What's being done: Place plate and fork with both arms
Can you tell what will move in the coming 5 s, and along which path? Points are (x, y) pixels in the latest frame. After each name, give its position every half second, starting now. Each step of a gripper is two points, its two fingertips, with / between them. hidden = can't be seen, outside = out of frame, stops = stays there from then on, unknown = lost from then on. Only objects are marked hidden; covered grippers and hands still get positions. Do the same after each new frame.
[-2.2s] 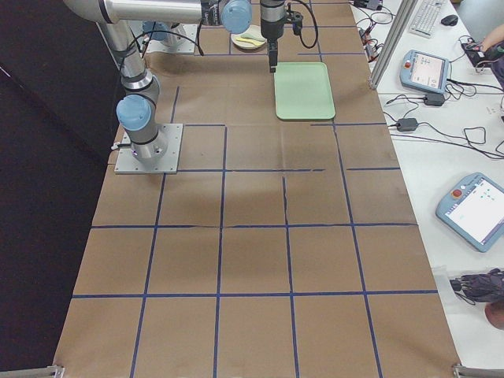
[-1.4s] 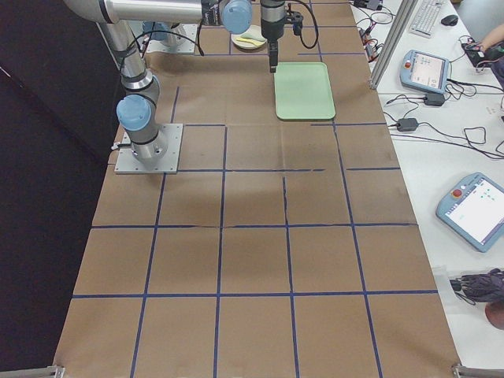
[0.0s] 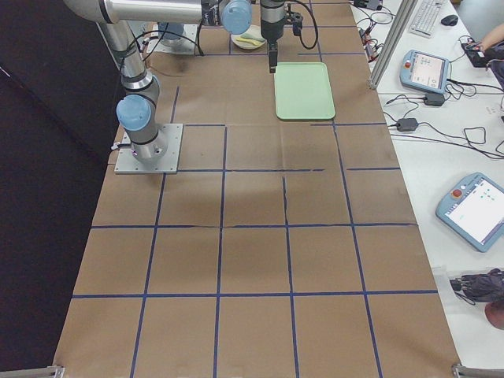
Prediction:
cream round plate: (249, 38) (249, 38) (249, 38) (249, 38) (249, 38) (256, 39) (262, 40) (269, 42) (287, 53) (300, 65) (303, 73)
yellow plastic fork: (249, 41) (249, 41) (249, 41) (249, 41) (249, 41) (256, 43) (262, 44) (269, 46) (286, 58) (300, 70) (303, 78)
pale green spoon: (251, 37) (251, 37) (251, 37) (251, 37) (252, 37) (258, 38) (265, 40) (271, 41) (290, 53) (303, 66) (307, 73)
robot's left gripper: outside/(254, 5) (254, 5)/(251, 11) (253, 15)/(252, 20) (252, 21)/(251, 25) (252, 25)/(251, 28) (251, 28)/(251, 28) (254, 27)/(254, 28) (264, 31)/(264, 32) (281, 38)/(281, 38) (297, 54)/(298, 54) (300, 63)/(300, 63)

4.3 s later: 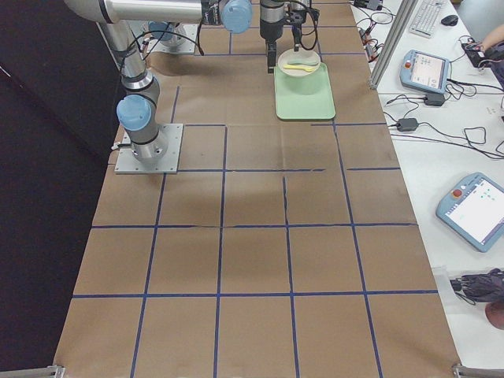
cream round plate: (299, 62) (302, 70) (305, 78) (306, 82) stops
yellow plastic fork: (298, 68) (302, 75) (305, 83) (306, 87) stops
pale green spoon: (302, 63) (306, 71) (309, 78) (310, 82) stops
robot's left gripper: (293, 48)/(293, 48) (300, 62)/(300, 62) (301, 67)/(301, 67) (305, 72)/(305, 72) (303, 63)/(305, 67) (294, 29)/(295, 35) outside outside outside stops
robot's right gripper: (270, 57)/(270, 73) (270, 58)/(271, 73) (270, 58)/(270, 73) (270, 58)/(270, 74) (270, 58)/(271, 74) (271, 58)/(271, 73) (271, 57)/(272, 72) (281, 51)/(282, 66) (302, 43)/(305, 57) (307, 53)/(309, 66) (308, 66)/(310, 78)

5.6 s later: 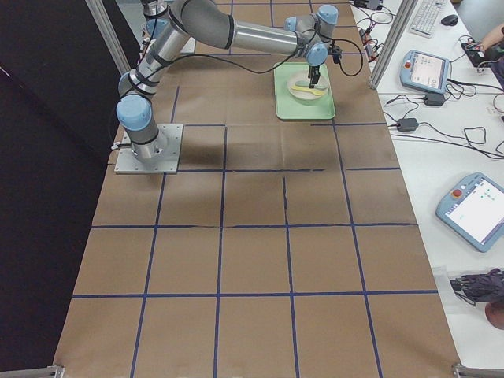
yellow plastic fork: (307, 90) (307, 90) (307, 90) (307, 90) (308, 90) (309, 90) (310, 89) (311, 88) (312, 83) (313, 86) (310, 103)
robot's right gripper: (310, 77)/(311, 87) (310, 83)/(310, 89) (310, 85)/(310, 91) (309, 87)/(309, 93) (309, 88)/(308, 94) (309, 90)/(309, 95) (309, 91)/(309, 93) (311, 89)/(311, 91) (313, 79)/(313, 81) (316, 84)/(316, 86) (313, 103)/(313, 105)

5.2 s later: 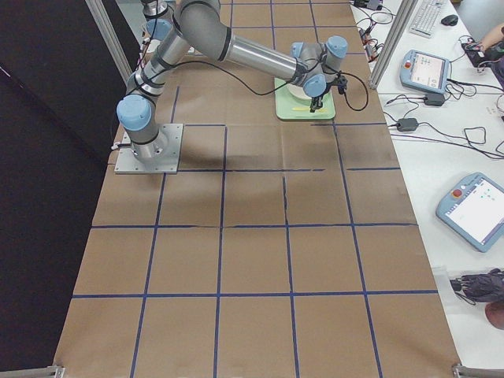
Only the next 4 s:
robot's right gripper: (312, 107)/(312, 110) (310, 112)/(310, 114) (312, 109)/(312, 114) (314, 92)/(316, 106) (301, 73)/(304, 89) (280, 51)/(281, 67) (273, 51)/(273, 66) (271, 54)/(272, 69) (273, 56)/(273, 70)

